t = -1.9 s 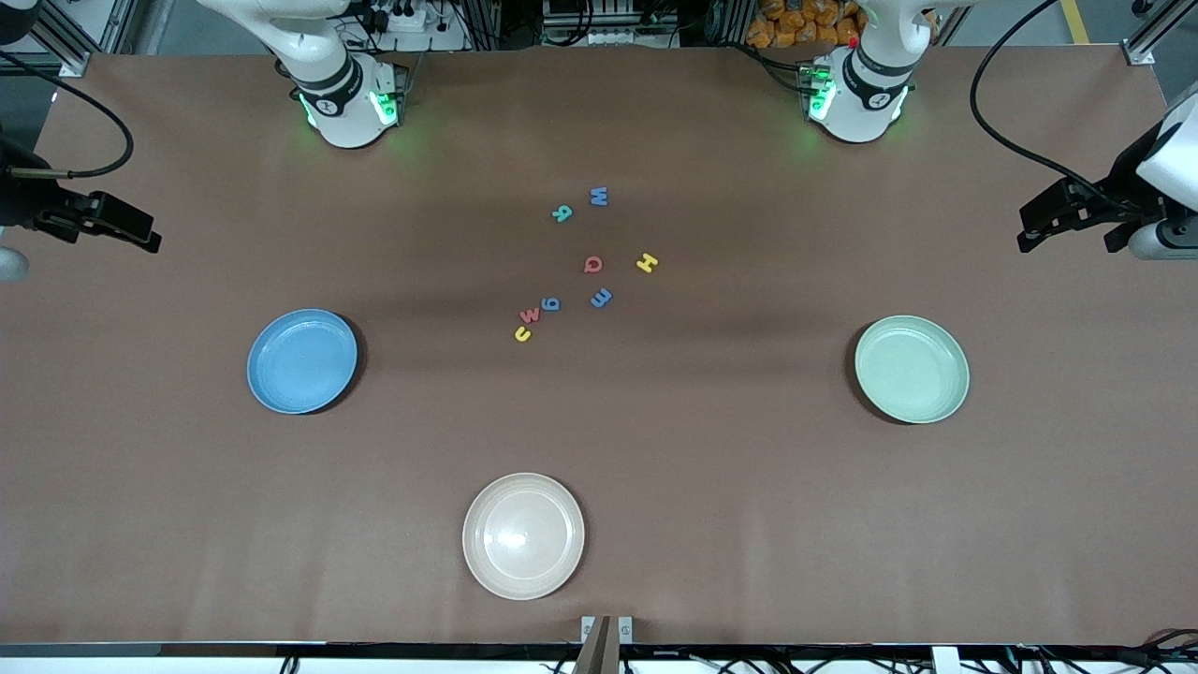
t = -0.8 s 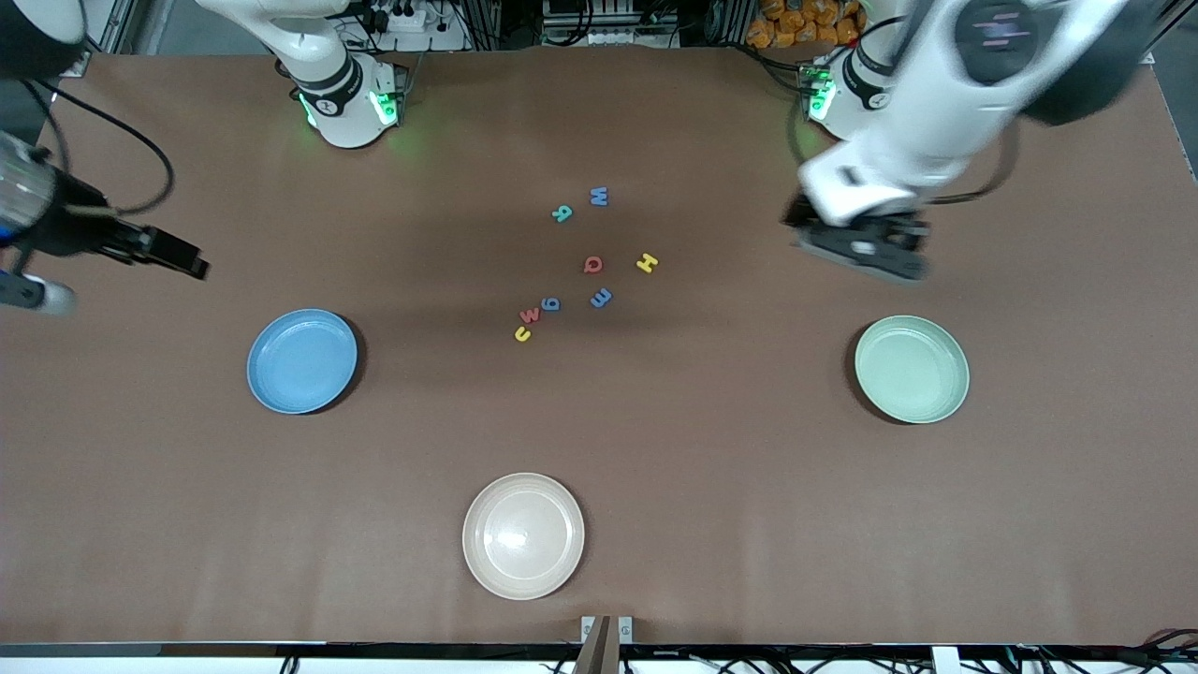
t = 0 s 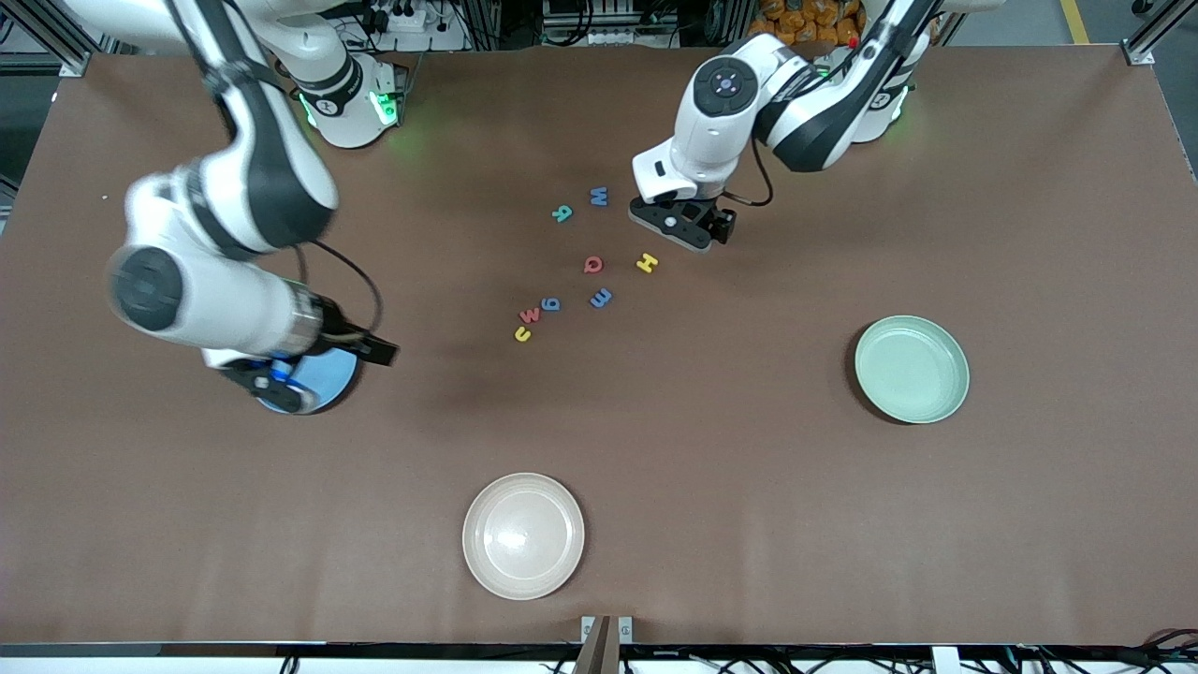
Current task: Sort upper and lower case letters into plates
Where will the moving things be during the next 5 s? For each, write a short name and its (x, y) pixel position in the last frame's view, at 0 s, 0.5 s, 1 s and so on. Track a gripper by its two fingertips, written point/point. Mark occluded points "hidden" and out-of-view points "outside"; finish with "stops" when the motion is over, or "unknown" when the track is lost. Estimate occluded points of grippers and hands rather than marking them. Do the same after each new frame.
yellow letter H: (646, 262) (646, 262) (646, 262) (646, 262) hidden hidden hidden (681, 309) (773, 345) (880, 375) (919, 382)
robot's left gripper: (656, 217)/(703, 241) (634, 212)/(675, 231) (627, 228)/(663, 242) (633, 246)/(665, 259) (631, 246)/(659, 258) (633, 251)/(657, 261) (637, 257)/(652, 263) (645, 280)/(661, 284) (754, 340)/(774, 343) (893, 366)/(914, 369) (911, 364)/(951, 374)
robot's right gripper: (340, 324)/(390, 349) (423, 338)/(464, 371) (476, 333)/(516, 362) (491, 332)/(531, 357) (495, 329)/(535, 351) (499, 325)/(537, 348) (501, 325)/(539, 348) (505, 327)/(537, 347) (512, 331)/(534, 345) (518, 334)/(528, 341) (512, 339)/(523, 346)

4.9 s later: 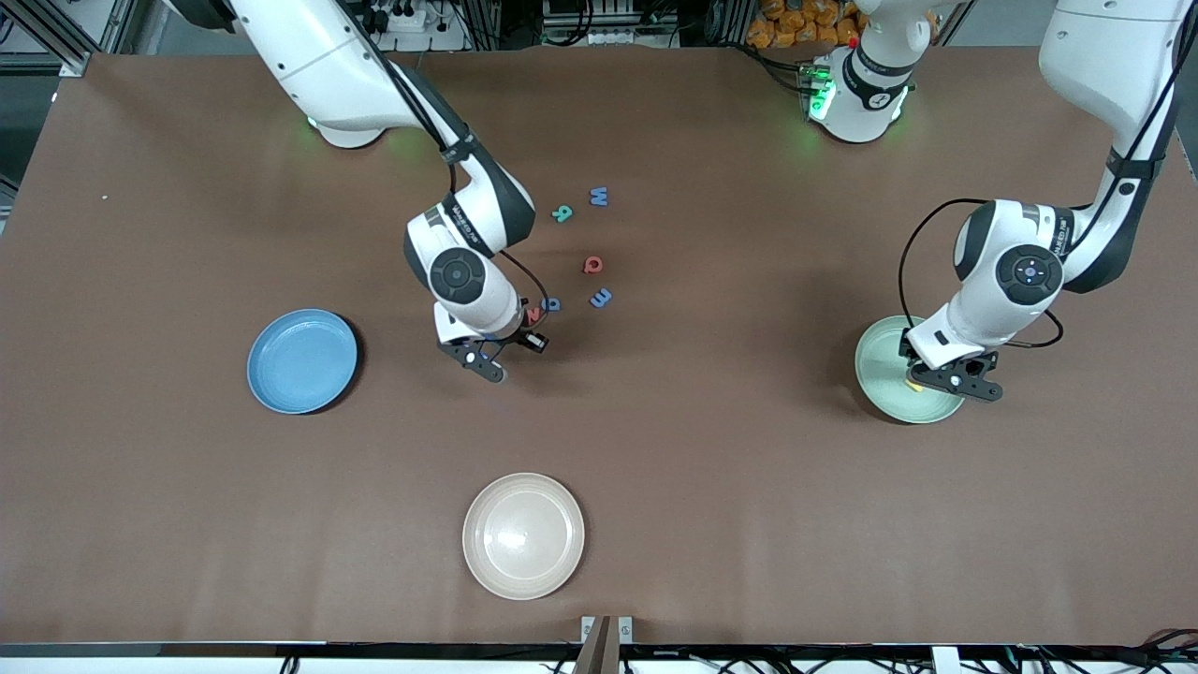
robot's left gripper: (912, 364)/(943, 372) (864, 365)/(917, 385) (729, 327)/(776, 353) (626, 272)/(667, 299) (569, 249)/(607, 276) (568, 258)/(605, 281) (574, 255)/(608, 274) (576, 253)/(606, 271) (579, 255)/(604, 269) (587, 263)/(602, 271) (645, 298)/(663, 303)
robot's right gripper: (518, 336)/(529, 343) (443, 359)/(455, 366) (322, 376)/(334, 382) (267, 374)/(280, 380) (270, 370)/(291, 380) (243, 366)/(286, 386) (253, 370)/(297, 392) (307, 359)/(345, 390) (355, 351)/(389, 388) (405, 353)/(432, 394) (450, 341)/(470, 387)

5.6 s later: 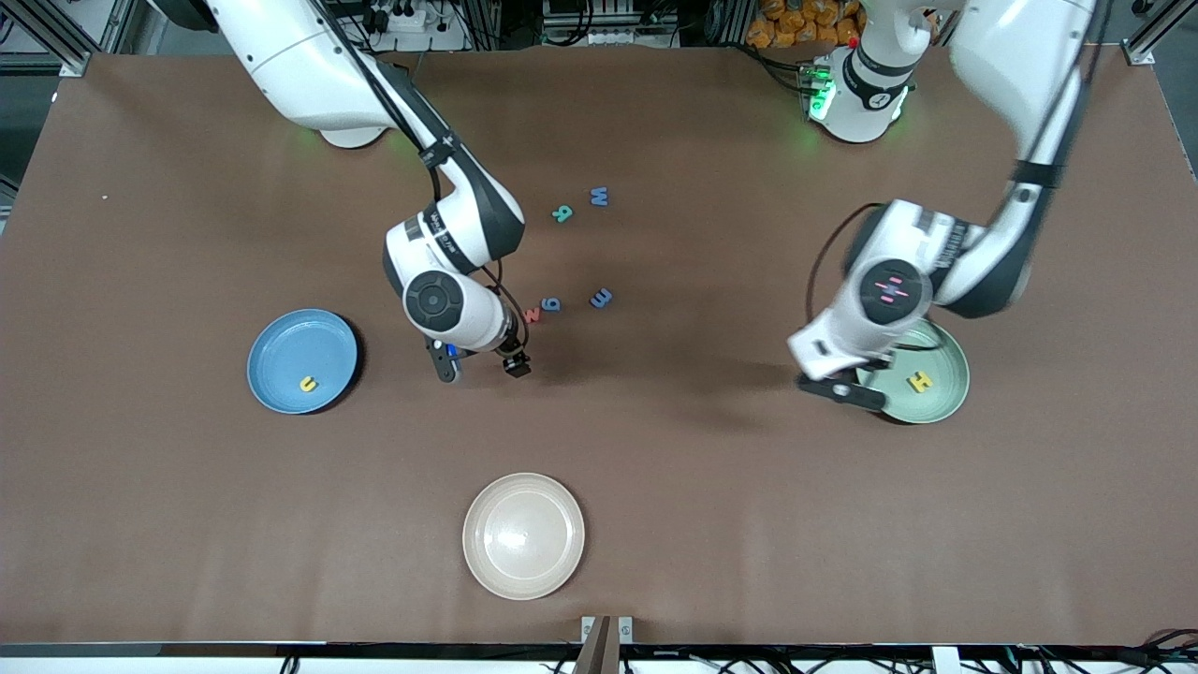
robot's left gripper: (822, 359)/(843, 364) (905, 373)/(925, 379) (885, 370)/(933, 386) (761, 317)/(815, 329) (662, 254)/(713, 261) (613, 220)/(661, 225) (583, 191)/(627, 194) (580, 192)/(623, 193) (578, 192)/(619, 193) (584, 194)/(603, 195) (595, 226)/(613, 226)
robot's right gripper: (505, 313)/(523, 359) (509, 305)/(524, 350) (515, 297)/(528, 341) (520, 296)/(532, 340) (522, 296)/(533, 335) (524, 300)/(534, 334) (527, 306)/(534, 332) (527, 308)/(534, 332) (528, 312)/(533, 328) (527, 313)/(531, 326) (493, 319)/(499, 334)

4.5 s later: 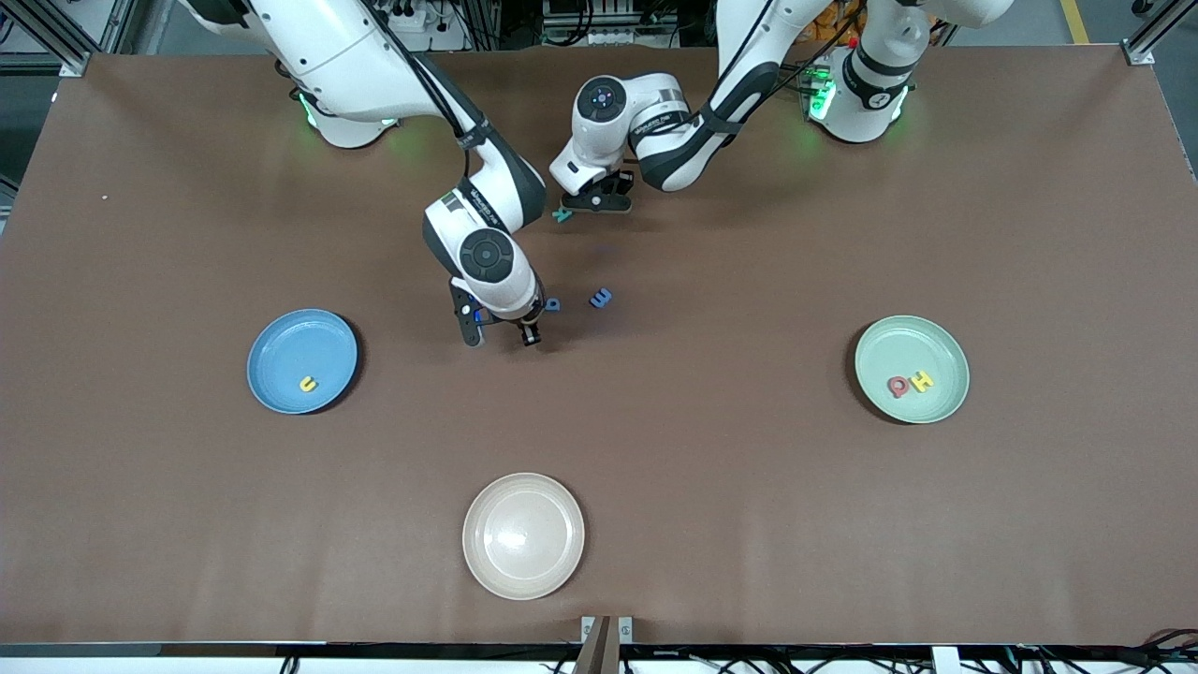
red letter w: hidden hidden hidden hidden (282, 355) (302, 362) (305, 365) hidden (305, 365) stops
robot's left gripper: (584, 194)/(603, 195) (597, 229)/(614, 228) (678, 292)/(698, 292) (824, 343)/(845, 347) (907, 348)/(934, 356) (810, 336)/(862, 351) (671, 275)/(718, 296) (578, 219)/(617, 246) (543, 197)/(576, 224) stops
robot's right gripper: (526, 313)/(530, 327) (490, 320)/(495, 334) (377, 329)/(385, 344) (287, 339)/(296, 352) (277, 348)/(286, 362) (282, 343)/(299, 368) (295, 343)/(324, 385) (368, 339)/(401, 380) (446, 324)/(493, 347) (457, 334)/(507, 341) (487, 330)/(535, 332)

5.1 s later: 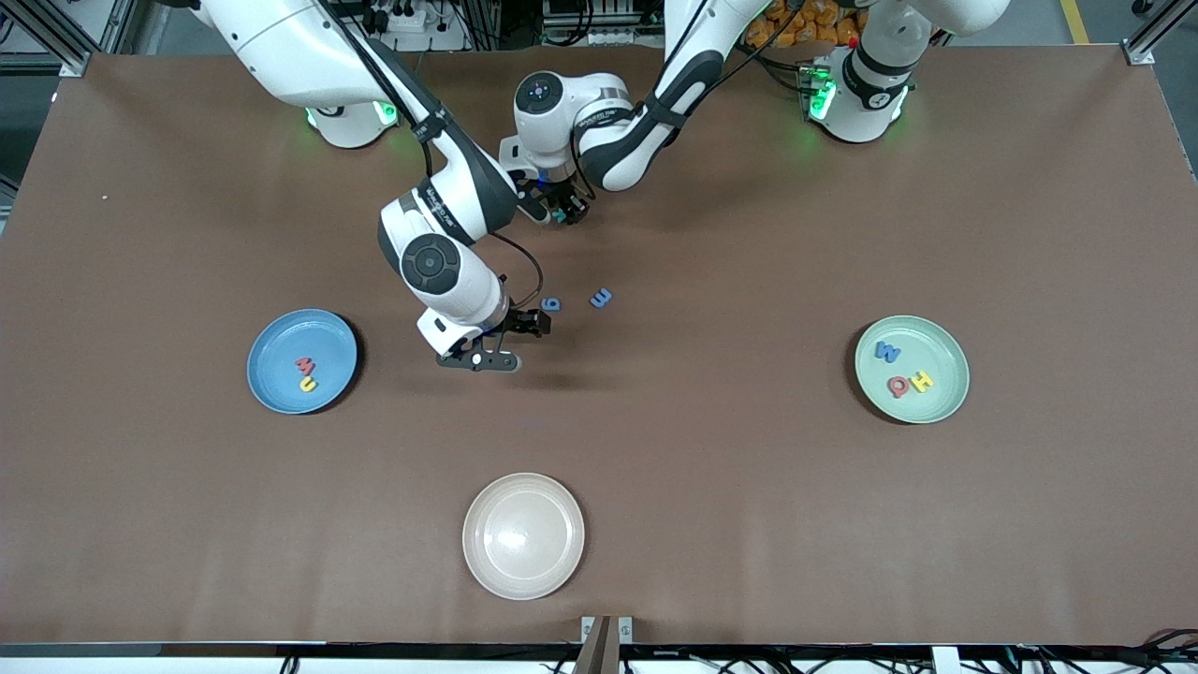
teal letter R: (562, 213) (562, 213) hidden hidden hidden hidden (915, 373) stops
robot's left gripper: (550, 202)/(570, 219) (561, 217)/(571, 224) (602, 255)/(615, 260) (687, 322)/(703, 325) (807, 345)/(824, 348) (902, 347)/(918, 351) (900, 352)/(954, 362) (914, 306)/(989, 320) (945, 276)/(1026, 288) (962, 273)/(1046, 284) (965, 281)/(1049, 286)
robot's right gripper: (488, 330)/(536, 332) (486, 330)/(534, 333) (489, 329)/(536, 333) (506, 319)/(553, 323) (523, 305)/(568, 309) (519, 301)/(564, 306) (523, 300)/(567, 305) (527, 301)/(569, 306) (540, 303)/(566, 307) stops

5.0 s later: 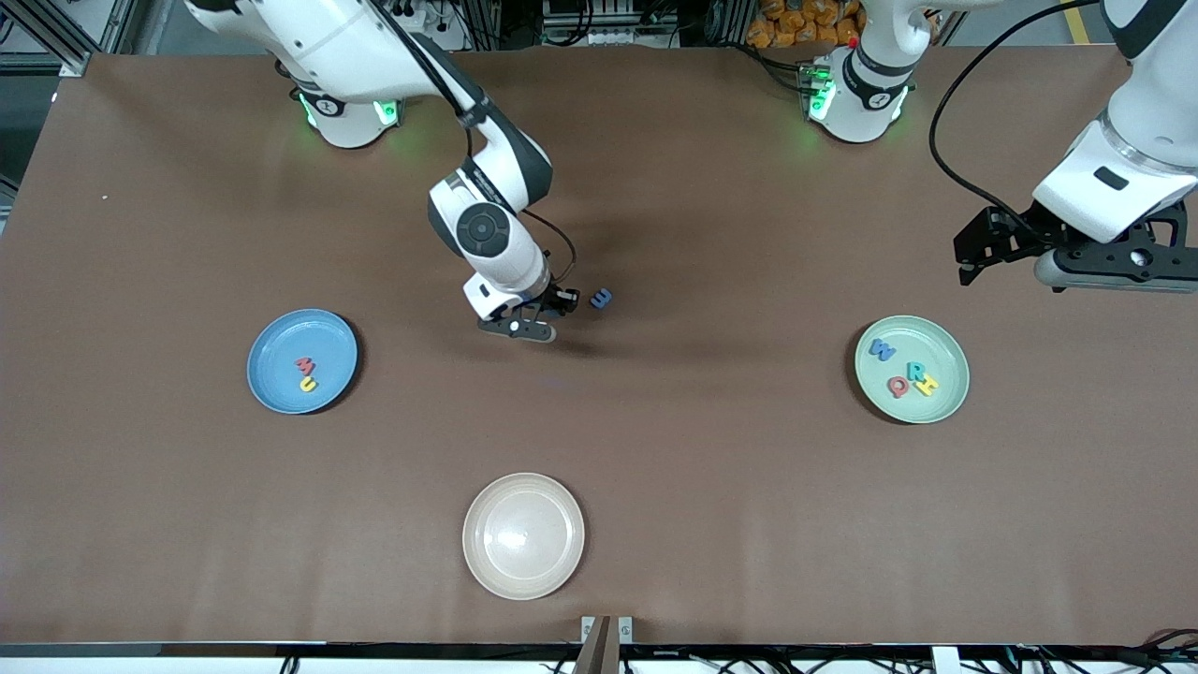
robot's left gripper: (965, 280)/(1049, 286) (968, 282)/(1052, 285) (975, 282)/(1059, 284) (975, 279)/(1057, 281) (974, 274)/(1056, 277) (985, 272)/(1062, 272) (987, 267)/(1061, 266) (998, 252)/(1075, 251) (992, 250)/(1069, 249) stops
robot's right gripper: (542, 307)/(561, 310) (474, 311)/(495, 316) (324, 339)/(344, 345) (272, 359)/(291, 366) (260, 356)/(295, 371) (296, 361)/(345, 373) (418, 329)/(466, 351) (528, 315)/(566, 344) (566, 296)/(600, 326) (576, 287)/(610, 317) (580, 291)/(610, 318)

